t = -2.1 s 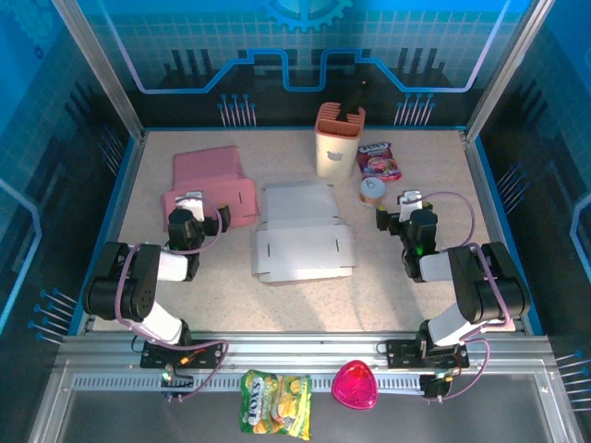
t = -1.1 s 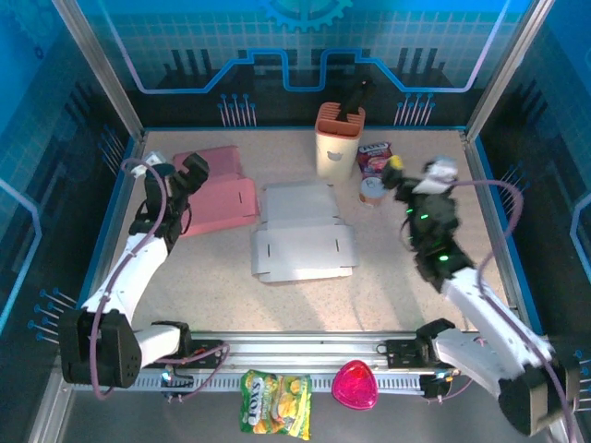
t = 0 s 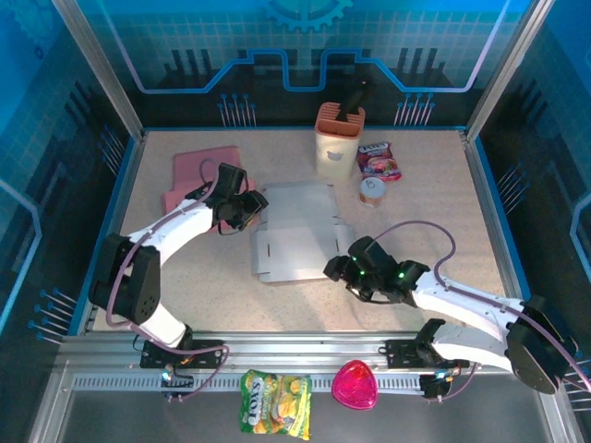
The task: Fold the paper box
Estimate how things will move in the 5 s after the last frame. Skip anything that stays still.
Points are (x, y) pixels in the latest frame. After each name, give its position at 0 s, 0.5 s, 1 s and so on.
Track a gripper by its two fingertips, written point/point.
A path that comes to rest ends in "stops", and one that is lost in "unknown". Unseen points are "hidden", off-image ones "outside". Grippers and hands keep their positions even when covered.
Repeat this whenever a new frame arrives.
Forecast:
white paper box: (303, 234) (303, 234) (309, 236) (316, 234) (317, 226) (324, 214) (343, 209) (337, 234) (334, 255) (333, 253) (328, 247)
robot's left gripper: (252, 218)/(263, 207) (258, 229)/(270, 220) (268, 237)/(279, 230) (273, 242)/(284, 235) (273, 242)/(284, 235) (264, 219)/(286, 210) (235, 182)/(261, 177) (259, 228)/(280, 235) (247, 252)/(260, 252) stops
robot's right gripper: (329, 272)/(347, 285) (313, 274)/(326, 291) (315, 273)/(324, 290) (325, 264)/(329, 275) (328, 257)/(330, 262) (325, 232)/(326, 233) (346, 199)/(346, 200) (339, 205)/(339, 206) (324, 214)/(324, 215) (319, 215)/(319, 216) (313, 221)/(314, 221)

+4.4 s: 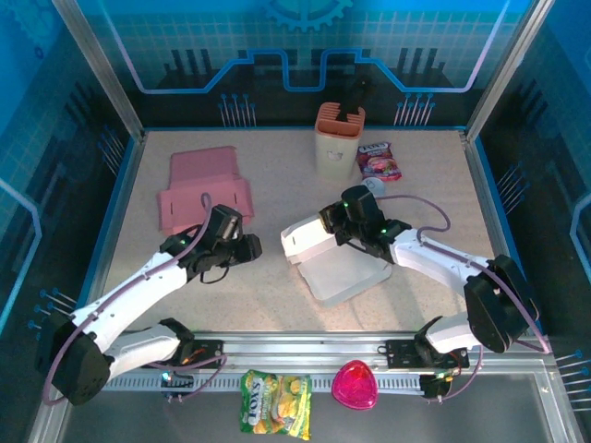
white paper box: (334, 255) (329, 248) (325, 246) (324, 246) (325, 246) (325, 246) (324, 244) (324, 243) stops
robot's left gripper: (243, 252)/(257, 248) (246, 251)/(260, 248) (254, 257)/(268, 258) (263, 253)/(275, 259) (274, 254)/(282, 259) (273, 252)/(286, 262) (253, 258)/(266, 263) (263, 254)/(276, 259) (272, 253)/(284, 259) (276, 251)/(289, 259) (274, 250)/(289, 260)
robot's right gripper: (322, 215)/(322, 216) (315, 220)/(315, 220) (308, 220)/(308, 221) stops

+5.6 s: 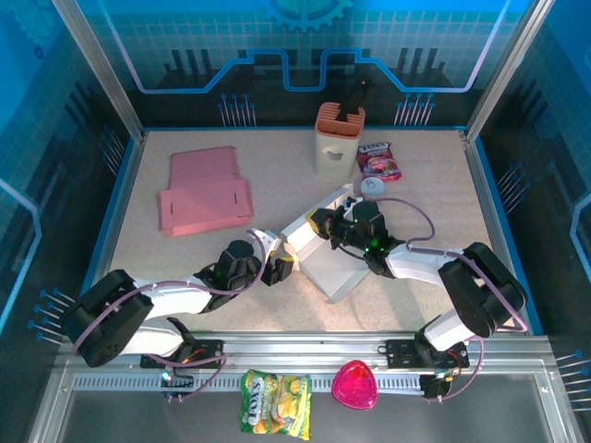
robot's left gripper: (278, 249)/(292, 259) (278, 249)/(293, 260) (278, 250)/(292, 260) (280, 248)/(290, 254) (277, 247)/(283, 251) (277, 247)/(283, 251) (279, 245)/(286, 249) (282, 240)/(289, 242) (282, 235)/(288, 238) (284, 233)/(289, 234) (288, 232)/(288, 232)

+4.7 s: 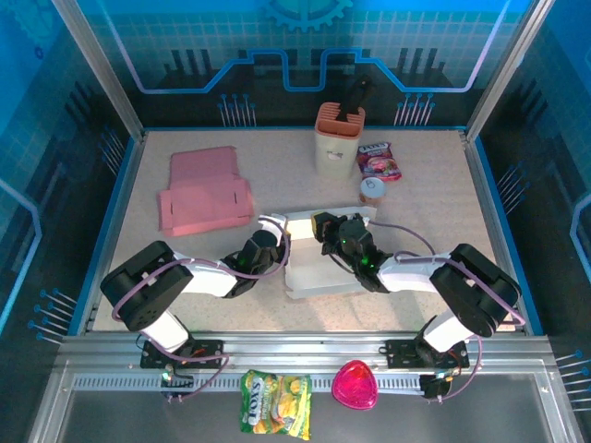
white paper box: (325, 249) (325, 250) (326, 250) (327, 249) (327, 248) (321, 247) (314, 247) (310, 249) (309, 249) (311, 246) (314, 240)
robot's left gripper: (286, 233)/(287, 233) (289, 231)/(289, 231) (288, 229)/(290, 230) (289, 226)/(294, 228) (291, 226)/(291, 226) (288, 218)/(288, 218) (272, 227)/(273, 227) (265, 239)/(266, 239) (265, 239)/(265, 239) (267, 237)/(267, 237) (271, 228)/(271, 228)
robot's right gripper: (313, 217)/(313, 217) (314, 217)/(314, 218) (315, 218)/(315, 219) (316, 219)/(316, 219) (318, 219)/(318, 220) (330, 204)/(335, 225) (349, 201)/(360, 221) (340, 192)/(353, 206) (331, 191)/(346, 202) (322, 198)/(337, 210) (333, 202)/(348, 213)

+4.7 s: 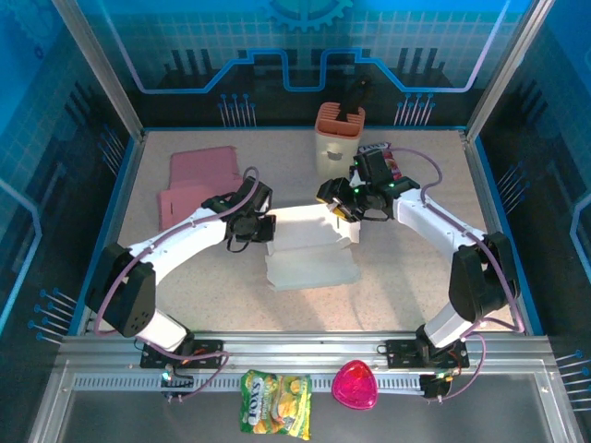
white paper box: (312, 245) (316, 236) (317, 236) (317, 236) (316, 225) (312, 200) (314, 189) (314, 189) (313, 190) stops
robot's left gripper: (268, 234)/(268, 234) (272, 226)/(273, 226) (273, 226)/(273, 226) (274, 225)/(274, 225) (274, 224)/(274, 224) (270, 200)/(270, 200) (281, 186)/(281, 186) (283, 188)/(283, 188) (283, 190)/(283, 190) (282, 191)/(283, 191) (280, 195)/(280, 195)
robot's right gripper: (319, 199)/(333, 211) (346, 214)/(360, 224) (350, 221)/(365, 230) (351, 226)/(361, 233) (336, 221)/(343, 225) (364, 154)/(374, 160) (363, 148)/(368, 153) (358, 146)/(363, 149) (353, 155)/(358, 157) (345, 159)/(353, 158) (337, 164)/(345, 162)

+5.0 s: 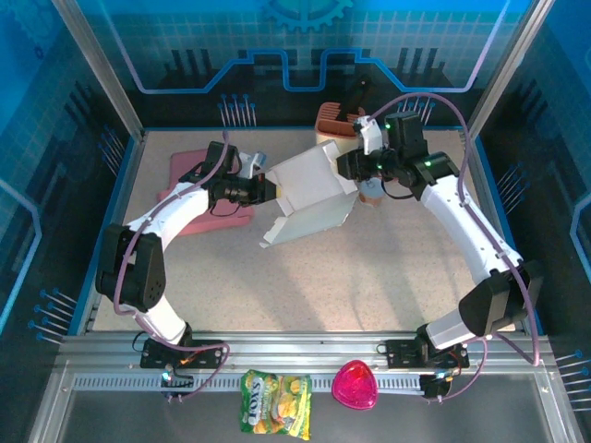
white paper box: (311, 193) (316, 193) (321, 189) (324, 193) (327, 192) (328, 192) (329, 194) (327, 201) (320, 218) (313, 233) (312, 234)
robot's left gripper: (280, 195)/(280, 195) (279, 198)/(279, 197) (281, 200)/(282, 200) (283, 202)/(283, 202) (284, 202)/(284, 202) (287, 202)/(287, 202) (286, 203)/(286, 203) (287, 201)/(287, 201) (283, 212)/(283, 212) (280, 233)/(281, 232) (281, 233)/(284, 231)
robot's right gripper: (337, 164)/(345, 162) (337, 170)/(348, 165) (348, 165)/(349, 165) (347, 169)/(352, 168) (352, 168)/(353, 168) (354, 166)/(354, 165) (348, 169)/(353, 167) (355, 170)/(357, 170) (352, 187)/(353, 187) (345, 211)/(346, 211) (345, 211)/(345, 211)

